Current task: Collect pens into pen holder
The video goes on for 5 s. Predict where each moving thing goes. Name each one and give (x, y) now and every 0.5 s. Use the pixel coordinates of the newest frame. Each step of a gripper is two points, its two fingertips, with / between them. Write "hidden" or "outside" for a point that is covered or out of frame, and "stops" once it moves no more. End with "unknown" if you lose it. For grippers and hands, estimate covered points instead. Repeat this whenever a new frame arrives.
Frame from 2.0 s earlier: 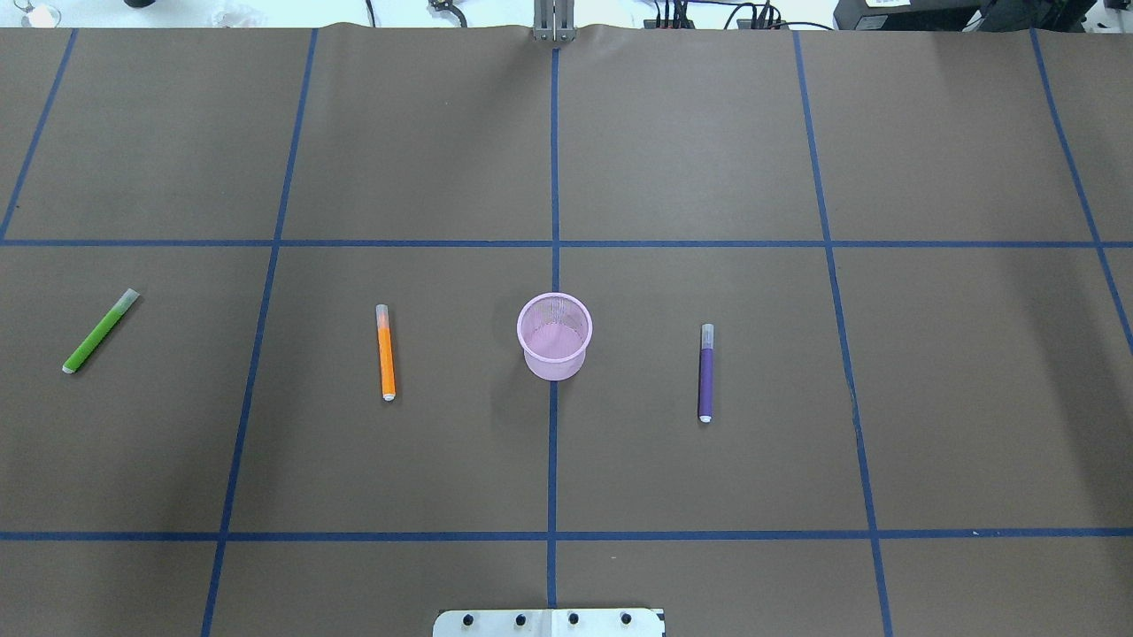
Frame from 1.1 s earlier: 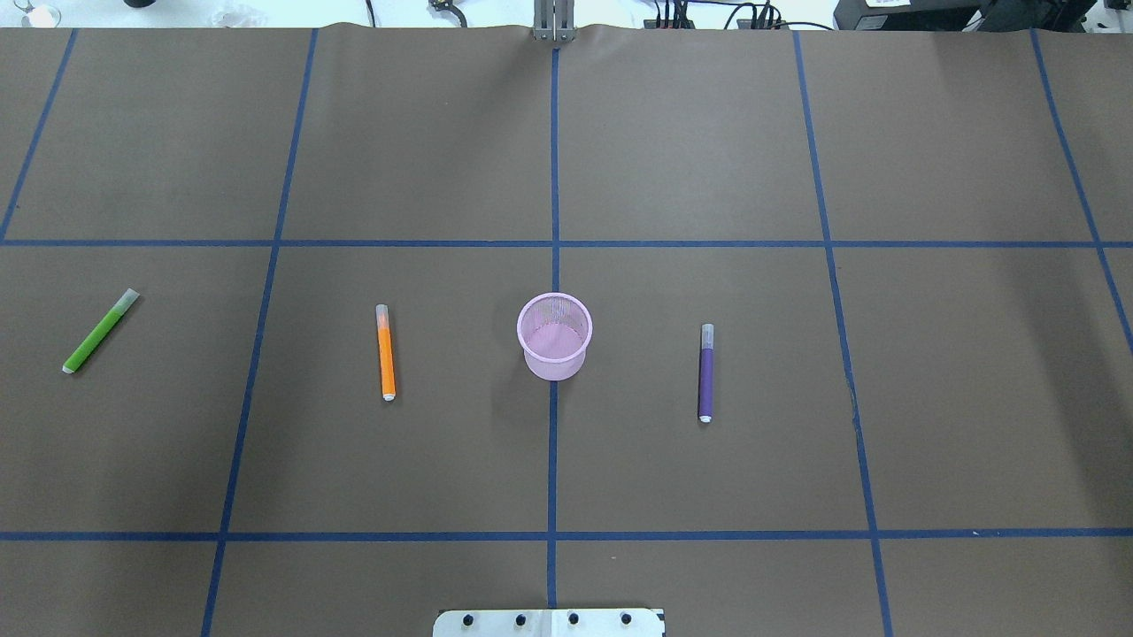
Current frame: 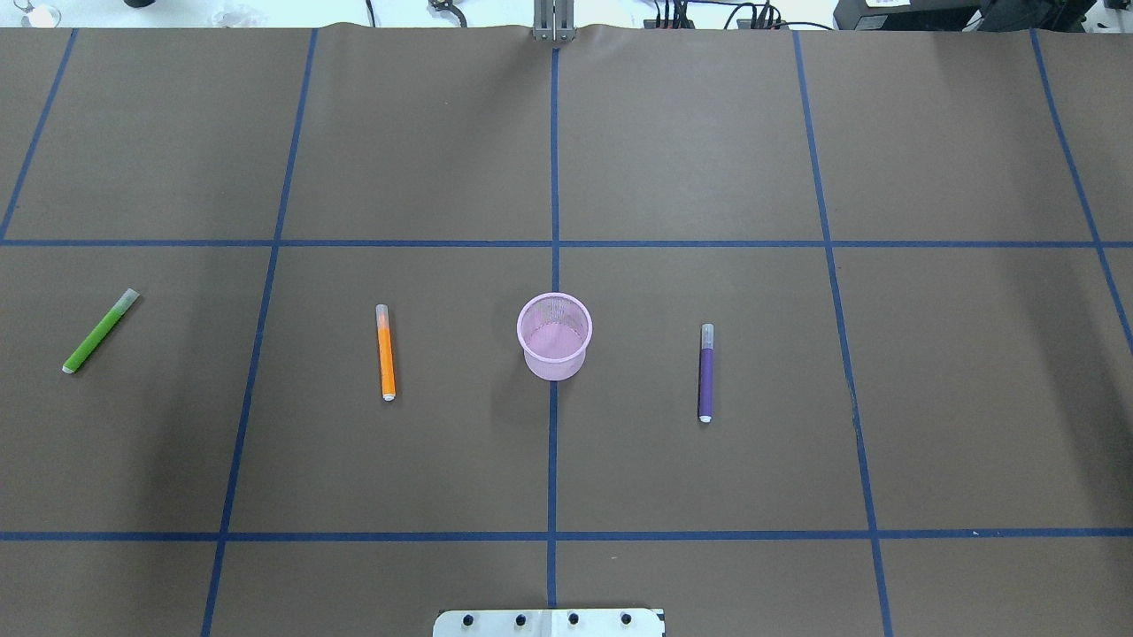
green pen: (101, 331) (101, 331) (101, 331) (101, 331) (101, 331) (101, 331) (101, 331) (101, 333) (103, 332) (109, 330) (162, 284)
robot's left gripper: outside outside/(16, 224) (73, 257)/(126, 278) (95, 293)/(139, 313) (103, 305)/(134, 322) (106, 309)/(131, 323) (110, 311)/(133, 324) (114, 314)/(130, 323) (114, 314)/(131, 323) (121, 314)/(130, 319) (174, 268)/(183, 274)

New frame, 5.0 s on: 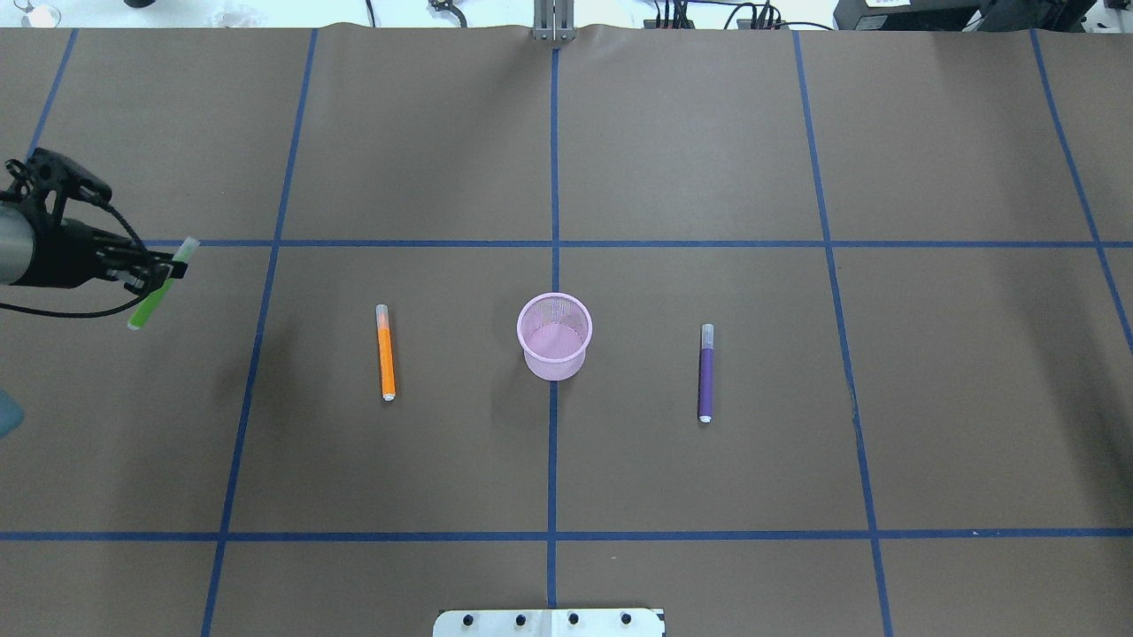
green pen: (163, 283) (266, 205) (371, 224) (476, 252) (561, 278) (564, 340) (558, 327) stops
robot's left gripper: (176, 267)/(184, 273) (279, 184)/(288, 192) (433, 173)/(442, 181) (532, 219)/(542, 227) (568, 257)/(578, 265) (565, 255)/(596, 279) (517, 234)/(573, 279) (329, 181)/(388, 218) (76, 149)/(137, 187) outside/(2, 214) outside
robot's right gripper: outside outside outside outside outside outside outside (1100, 176)/outside (948, 201)/(1015, 206) (808, 245)/(874, 253) (706, 306)/(773, 313)

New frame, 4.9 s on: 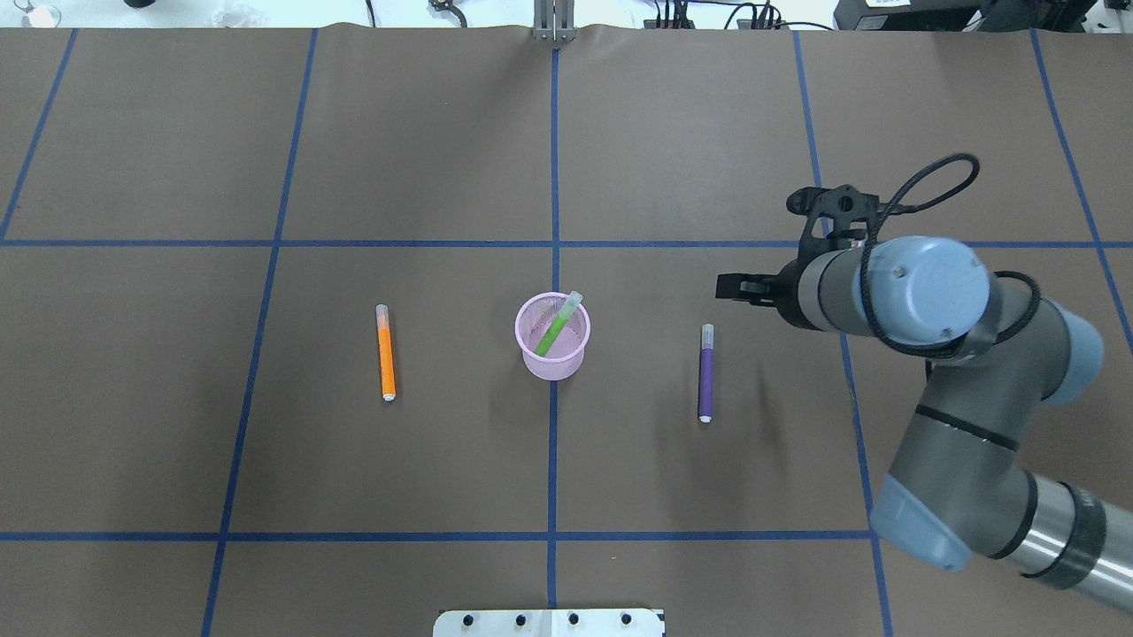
purple pen: (706, 373) (706, 373) (706, 373) (706, 373) (706, 373) (706, 373) (706, 373) (688, 337) (665, 291) (640, 248) (596, 255)
robot's right gripper: (727, 291)/(794, 299) (681, 327)/(742, 335) (686, 338)/(736, 344) (692, 344)/(723, 348) (693, 350)/(718, 353) (692, 355)/(717, 358) (698, 354)/(714, 356) (701, 319)/(713, 321) (677, 277)/(690, 280) (641, 220)/(654, 225) (602, 231)/(615, 236)

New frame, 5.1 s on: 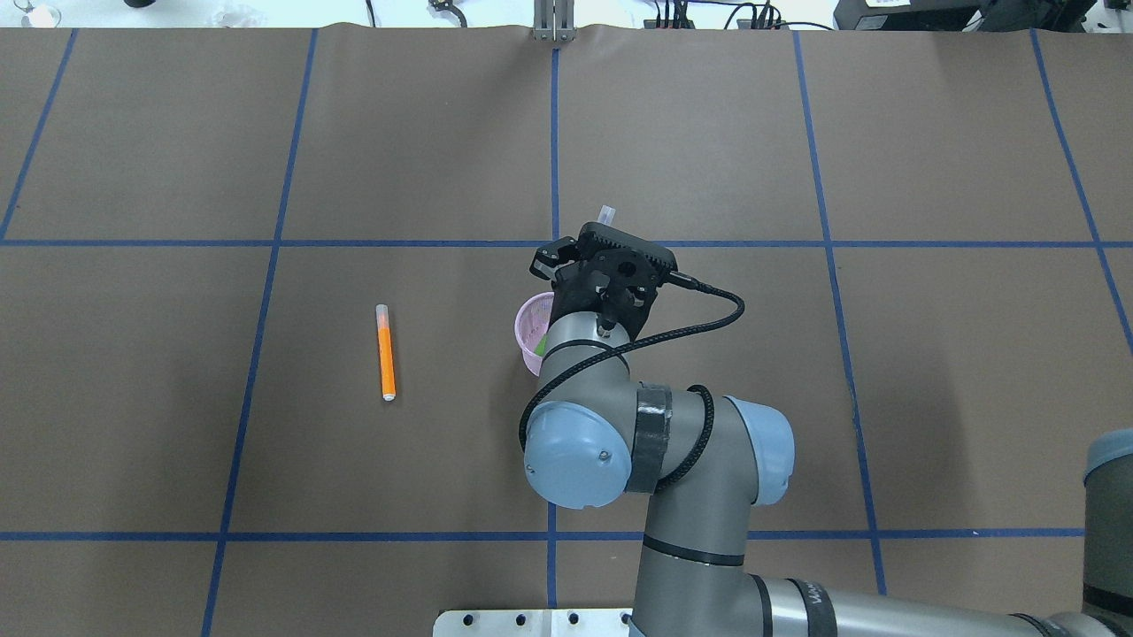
purple pen: (584, 257) (561, 276) (557, 293) (554, 310) (552, 324) stops
robot's left gripper: outside outside outside outside/(19, 210) (68, 219)/(135, 223) (213, 269)/(281, 264) (316, 304)/(382, 296) (351, 311)/(412, 307) (362, 318)/(397, 316) (365, 324)/(399, 322) (371, 331)/(399, 329)
robot's right gripper: (589, 234)/(602, 238) (561, 252)/(576, 257) (540, 253)/(591, 269) (561, 217)/(634, 235) (661, 173)/(736, 177) (808, 137)/(881, 123) (892, 140)/(960, 119) (901, 146)/(970, 125) stops

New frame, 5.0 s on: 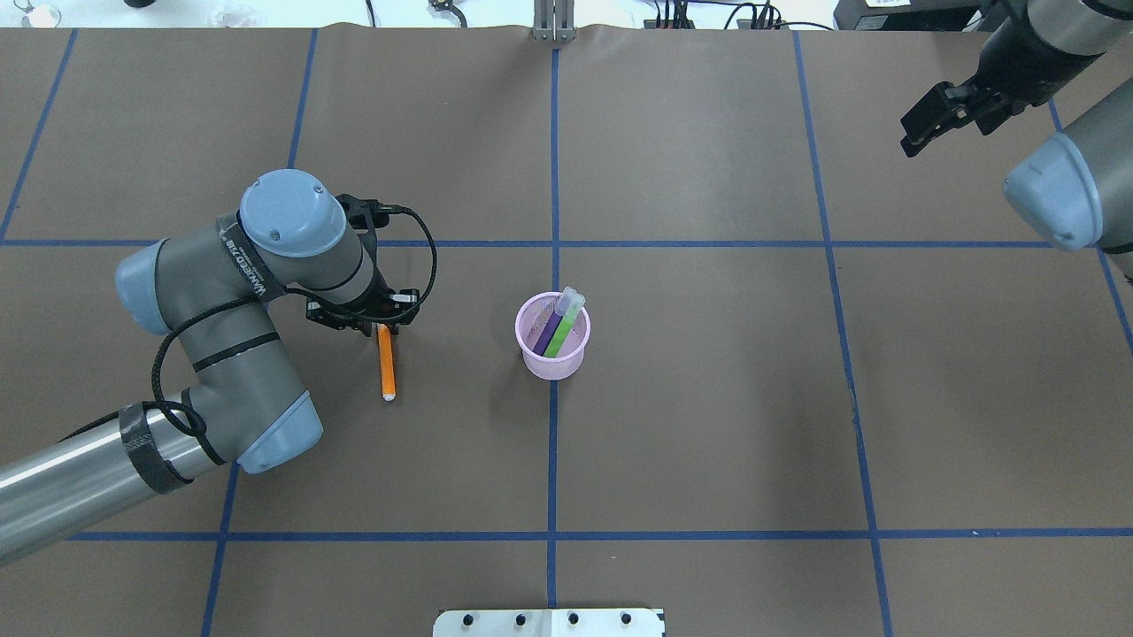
orange pen: (386, 352) (384, 352) (395, 330) (409, 305) (482, 261) (538, 251) (553, 264) (534, 318) (544, 320) stops
robot's left gripper: (371, 331)/(399, 329) (371, 334)/(396, 333) (383, 330)/(394, 329) (408, 283)/(420, 283) (485, 232)/(497, 233) (545, 219)/(556, 225) (561, 236)/(572, 243) (561, 234)/(590, 251) (517, 235)/(573, 269) (349, 218)/(404, 248) (149, 200)/(202, 229)
robot's right gripper: (907, 150)/(976, 129) (908, 151)/(977, 131) (908, 152)/(977, 131) (908, 152)/(978, 131) (909, 152)/(978, 132) (909, 152)/(978, 132) (909, 152)/(978, 132) (909, 153)/(978, 132) (927, 155)/(996, 134) (1023, 182)/(1091, 163) outside

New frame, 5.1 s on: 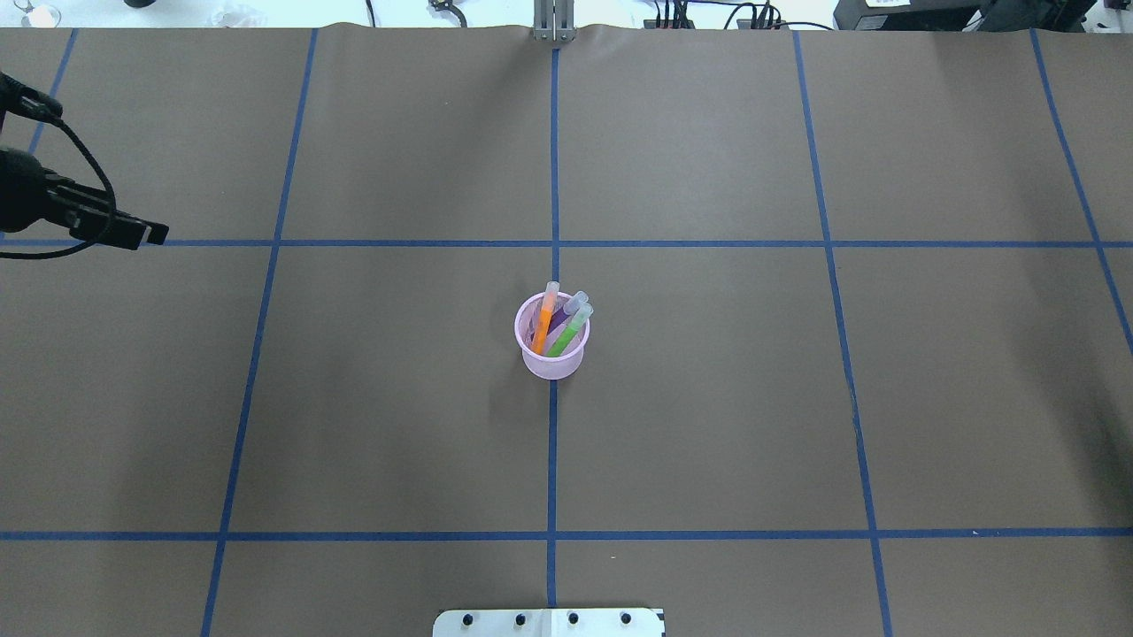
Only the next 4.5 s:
robot's left gripper: (116, 203)/(169, 235) (91, 205)/(143, 240) (92, 205)/(144, 239) (98, 202)/(150, 237) (102, 202)/(154, 236) (103, 201)/(154, 236) (103, 201)/(154, 236) (102, 202)/(154, 236) (102, 202)/(153, 237) (77, 202)/(131, 234)

